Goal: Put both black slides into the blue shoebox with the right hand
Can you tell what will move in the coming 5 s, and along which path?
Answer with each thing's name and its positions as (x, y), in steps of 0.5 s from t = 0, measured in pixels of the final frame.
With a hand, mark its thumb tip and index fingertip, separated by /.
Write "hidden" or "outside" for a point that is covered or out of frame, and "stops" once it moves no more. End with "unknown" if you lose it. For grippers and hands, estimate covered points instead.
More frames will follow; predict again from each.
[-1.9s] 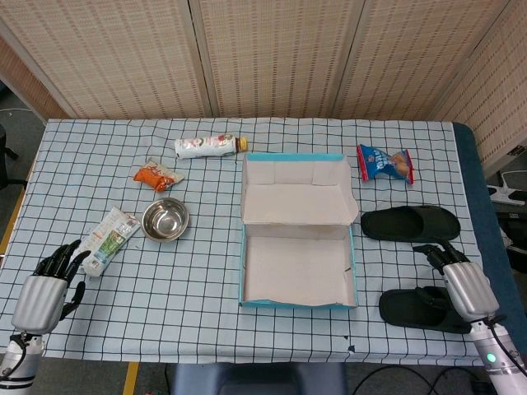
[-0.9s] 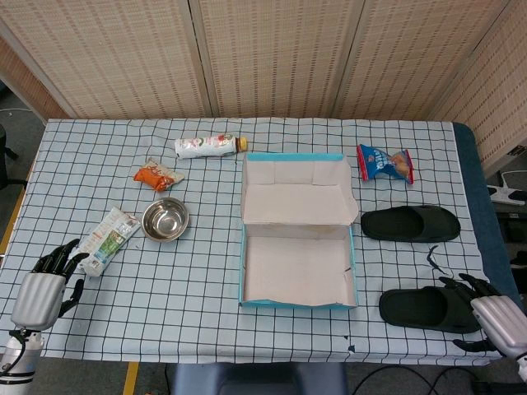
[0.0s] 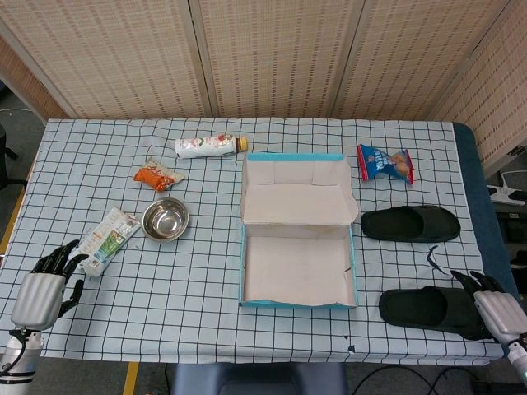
black slide: (434, 310) (434, 310) (434, 310) (435, 312) (440, 300) (446, 269) (383, 248) (309, 252) (282, 271) (289, 278) (295, 283)
right hand: (458, 332)/(450, 271) (450, 332)/(441, 274) (447, 334)/(437, 278) (447, 333)/(441, 288) (457, 323)/(450, 279) (462, 294)/(459, 245) (398, 271)/(390, 224) (325, 271)/(312, 228) (301, 286)/(286, 244) (307, 290)/(292, 250) (310, 295)/(298, 255)

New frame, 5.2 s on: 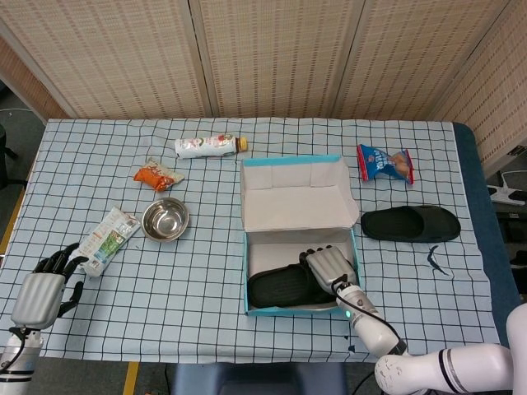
black slide: (297, 285) (290, 274) stops
black slide: (410, 224) (410, 224) (410, 224) (410, 224) (410, 224) (411, 223) (419, 215) (400, 210) (352, 213) (299, 232) (293, 249)
right hand: (311, 296)/(300, 257) (314, 290)/(293, 235) (357, 268)/(341, 209) (405, 253)/(398, 199) (410, 247)/(407, 199) (406, 242)/(404, 199) (413, 234)/(412, 195) (394, 235)/(396, 190) (354, 241)/(350, 195) (308, 256)/(291, 213) (299, 270)/(283, 230)

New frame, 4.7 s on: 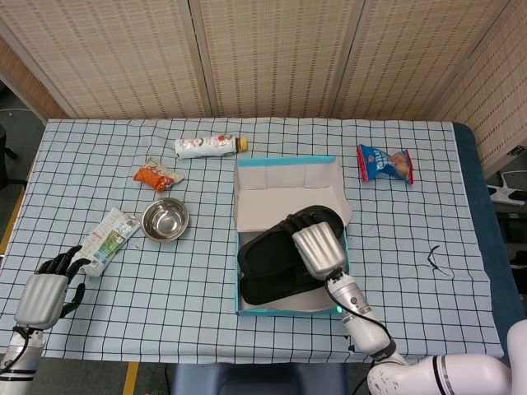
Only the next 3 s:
black slide: (290, 274) (293, 274) (299, 274) (306, 273) stops
black slide: (291, 242) (295, 255) (302, 260) (309, 262) stops
blue shoebox: (292, 236) (295, 236) (302, 235) (309, 234) (314, 233) stops
right hand: (299, 265)/(282, 224) (299, 275)/(284, 236) (302, 279)/(288, 241) (307, 281)/(293, 242) (311, 281)/(298, 243) (313, 284)/(296, 241) (319, 284)/(296, 231)

